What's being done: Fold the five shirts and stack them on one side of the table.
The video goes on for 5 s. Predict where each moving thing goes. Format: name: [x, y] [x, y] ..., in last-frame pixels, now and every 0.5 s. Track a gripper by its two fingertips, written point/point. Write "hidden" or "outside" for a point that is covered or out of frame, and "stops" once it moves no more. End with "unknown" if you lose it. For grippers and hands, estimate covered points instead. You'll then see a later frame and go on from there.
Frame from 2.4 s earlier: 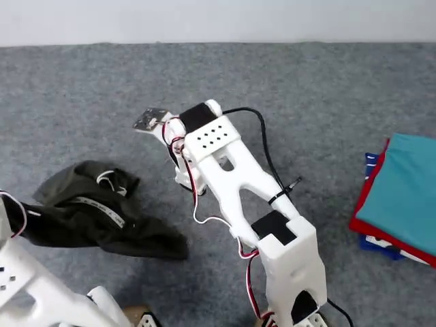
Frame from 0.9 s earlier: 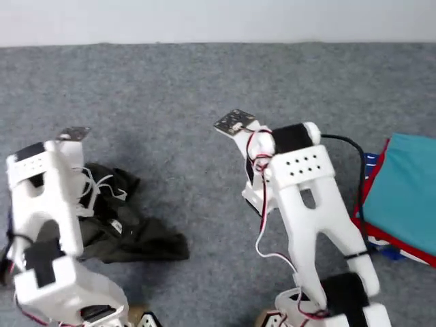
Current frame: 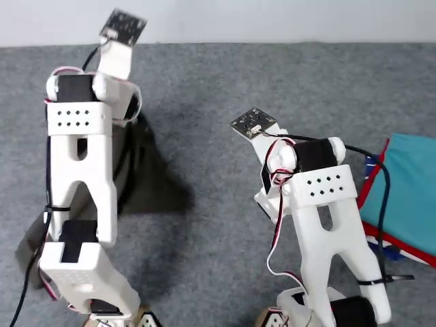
dark olive T-shirt: [110, 191] [136, 148] [137, 148] [137, 148] [137, 148] [137, 148] [137, 148] [138, 149] [146, 153] [155, 155] [157, 156]
left gripper: [131, 124]/[125, 121] [165, 85]/[153, 84] [134, 108]/[107, 104] [61, 127]/[33, 124] [51, 132]/[23, 131] [43, 137]/[15, 137] [48, 145]/[20, 143] [49, 149]/[22, 146] [59, 170]/[35, 167] [72, 199]/[49, 192] [82, 231]/[58, 213]
right gripper: [270, 219]/[282, 211] [270, 225]/[282, 217] [259, 213]/[271, 204] [229, 181]/[243, 170] [211, 167]/[230, 154] [197, 154]/[218, 141] [197, 151]/[209, 143] [206, 159]/[213, 155] [223, 169]/[229, 165] [240, 175]/[247, 172] [249, 173]/[255, 170]

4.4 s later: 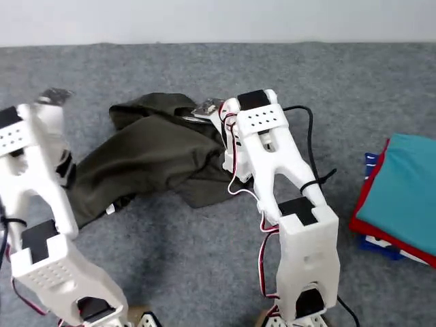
dark olive T-shirt: [155, 155] [157, 156] [157, 156] [157, 156] [156, 155] [155, 140] [158, 114] [197, 110] [223, 142] [223, 188] [211, 187]
left gripper: [69, 191]/[48, 187] [80, 230]/[57, 213] [91, 236]/[63, 215] [85, 230]/[67, 219] [73, 220]/[67, 216] [59, 181]/[53, 177] [38, 111]/[31, 109] [18, 80]/[10, 82] [7, 113]/[1, 116] [10, 117]/[2, 120] [73, 124]/[67, 122]
right gripper: [238, 176]/[245, 172] [249, 173]/[255, 170] [249, 173]/[255, 170] [249, 173]/[255, 170] [249, 166]/[255, 163] [254, 118]/[261, 114] [279, 33]/[288, 28] [347, 8]/[361, 6] [414, 91]/[423, 89] [422, 107]/[434, 105] [332, 81]/[341, 77]

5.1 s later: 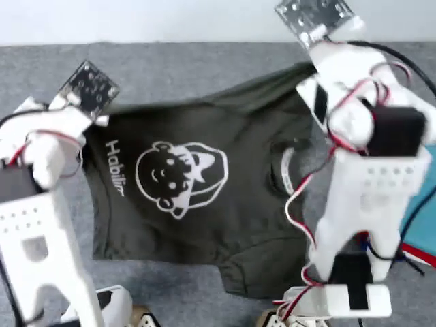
dark olive T-shirt: [208, 184] [208, 176] [208, 167] [209, 168] [210, 183] [211, 193] [210, 198] stops
left gripper: [89, 126]/[83, 123] [102, 110]/[96, 107] [115, 95]/[109, 91] [120, 93]/[115, 90] [116, 121]/[111, 118] [111, 159]/[105, 156] [103, 190]/[96, 187] [103, 199]/[91, 193] [92, 203]/[77, 194] [87, 200]/[70, 189] [100, 203]/[84, 190]
right gripper: [310, 75]/[317, 71] [303, 65]/[310, 61] [296, 55]/[303, 51] [294, 71]/[301, 68] [298, 116]/[304, 112] [298, 162]/[305, 158] [298, 224]/[305, 220] [297, 247]/[305, 242] [296, 254]/[309, 246] [294, 239]/[312, 228] [289, 205]/[307, 195]

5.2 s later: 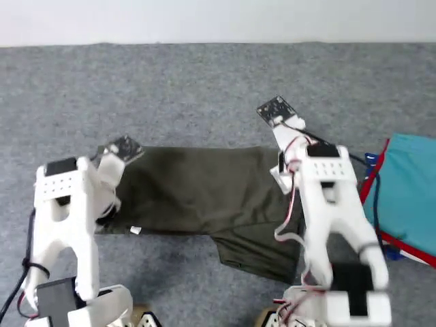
dark olive T-shirt: [209, 200] [209, 200] [209, 200] [207, 200] [206, 200] [206, 200] [206, 200] [206, 200] [206, 200] [206, 198] [200, 191]
left gripper: [104, 223]/[87, 209] [93, 245]/[78, 228] [101, 224]/[90, 215] [93, 229]/[84, 222] [108, 225]/[99, 216] [162, 224]/[153, 211] [220, 242]/[215, 224] [251, 278]/[251, 253] [253, 276]/[253, 260] [264, 258]/[263, 251] [255, 210]/[253, 204]
right gripper: [283, 191]/[302, 181] [282, 177]/[300, 168] [285, 177]/[300, 169] [285, 177]/[300, 169] [299, 180]/[314, 173] [334, 187]/[350, 182] [377, 198]/[393, 196] [404, 212]/[419, 212] stops

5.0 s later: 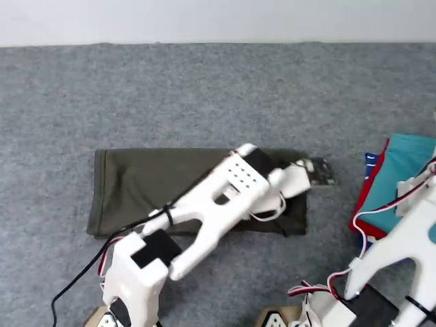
left gripper: [255, 210]/[253, 204] [241, 198]/[238, 192] [235, 191]/[227, 179] [245, 191]/[235, 176] [241, 190]/[232, 177] [241, 190]/[232, 177] [243, 189]/[234, 177] [238, 168]/[230, 156] [256, 198]/[250, 186] [259, 201]/[253, 189] [270, 196]/[265, 184]

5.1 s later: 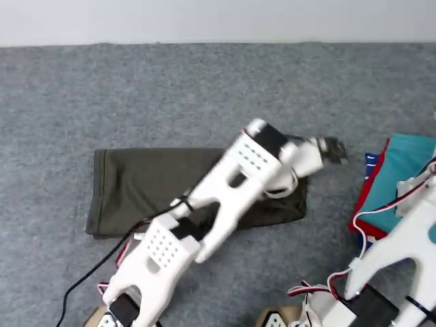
dark olive T-shirt: [198, 189] [198, 189] [198, 189] [198, 189] [198, 189] [198, 189] [198, 189] [198, 189] [193, 189] [186, 189] [181, 187]
left gripper: [275, 198]/[269, 185] [266, 196]/[261, 184] [266, 184]/[260, 172] [270, 173]/[264, 161] [256, 160]/[246, 146] [182, 172]/[161, 163] [108, 185]/[76, 181] [121, 193]/[85, 193] [110, 200]/[91, 200] [102, 193]/[95, 192] [105, 180]/[98, 178]
right gripper: [404, 212]/[419, 212] [404, 212]/[419, 212] [404, 212]/[419, 212] [404, 212]/[419, 212] [404, 212]/[419, 212] [403, 215]/[418, 215] [401, 218]/[416, 218] [394, 230]/[409, 230] [391, 235]/[406, 235] stops

